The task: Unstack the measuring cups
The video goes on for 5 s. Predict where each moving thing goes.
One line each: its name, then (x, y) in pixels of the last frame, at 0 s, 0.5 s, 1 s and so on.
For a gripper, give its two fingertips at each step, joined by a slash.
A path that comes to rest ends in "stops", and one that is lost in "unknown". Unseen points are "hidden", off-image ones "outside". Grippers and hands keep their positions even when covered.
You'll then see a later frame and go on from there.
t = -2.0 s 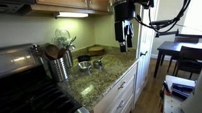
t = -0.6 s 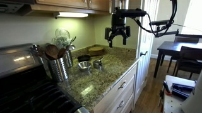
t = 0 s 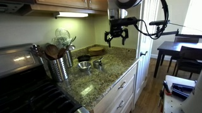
gripper: (122, 44)/(110, 47) (122, 45)/(110, 47) (119, 49)/(107, 50) (115, 50)/(105, 51) (111, 52)/(102, 52) (107, 54)/(99, 54) (107, 57)/(100, 57) (106, 58)/(100, 58) (105, 59)/(102, 59) (105, 59)/(103, 59) (106, 58)/(105, 58)

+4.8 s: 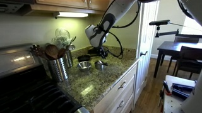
small steel measuring cup: (100, 62) (101, 61) (102, 60) (104, 58) (105, 58) (105, 58) (105, 58) stops
medium steel measuring cup: (100, 64) (100, 64) (102, 62) (103, 61) stops
large steel measuring cup: (100, 65) (100, 65) (102, 63) (103, 62) stops
gripper: (105, 59)/(104, 59) (107, 57)/(106, 57) (107, 55)/(107, 55) (108, 52)/(108, 52) (108, 52)/(107, 52) (108, 52)/(107, 52) (108, 52)/(108, 52) (108, 49)/(107, 49) (109, 51)/(105, 51) (111, 50)/(104, 51) (113, 52)/(106, 52)

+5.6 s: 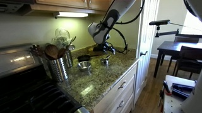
small steel measuring cup: (105, 60) (105, 60) (105, 60) (104, 59) (103, 58) (103, 56) (107, 55) (112, 55) (115, 57) (117, 59) (118, 59)
gripper: (114, 54)/(107, 54) (112, 55)/(106, 54) (110, 57)/(105, 56) (109, 57)/(107, 57) (109, 56)/(107, 56) (109, 55)/(108, 55) (112, 53)/(111, 53) (119, 54)/(118, 54) (122, 56)/(121, 56) (122, 58)/(121, 58) (122, 58)/(121, 59)

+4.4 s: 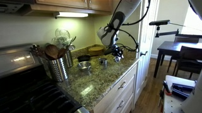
small steel measuring cup: (117, 59) (118, 59) (118, 60) (118, 62) (118, 63) stops
gripper: (122, 58)/(121, 58) (122, 58)/(121, 59) (123, 59)/(122, 59) (122, 60)/(121, 60) (122, 60)/(121, 61) (122, 60)/(120, 61) (122, 57)/(117, 59) (120, 53)/(113, 55) (115, 54)/(107, 55) (110, 55)/(102, 56) (108, 58)/(100, 59)

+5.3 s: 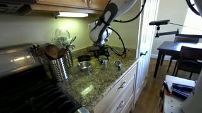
gripper: (108, 60)/(100, 61) (106, 62)/(101, 63) (105, 63)/(102, 63) (105, 62)/(102, 62) (105, 61)/(102, 61) (106, 60)/(99, 60) (105, 60)/(100, 61) (104, 60)/(101, 61) (104, 60)/(102, 60) (103, 59)/(102, 59) (103, 58)/(102, 58)

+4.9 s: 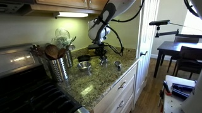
medium steel measuring cup: (103, 59) (102, 55) (102, 54) (101, 55) (102, 57) (103, 62) (103, 64) (104, 66) (103, 66) (102, 69) (101, 71)
gripper: (103, 59)/(102, 59) (103, 55)/(102, 55) (102, 55)/(102, 55) (104, 57)/(103, 57) (105, 60)/(104, 61) (107, 65)/(107, 65) (109, 67)/(108, 68) (110, 68)/(109, 68) (109, 68)/(109, 68) (110, 66)/(106, 71) (109, 62)/(101, 69)

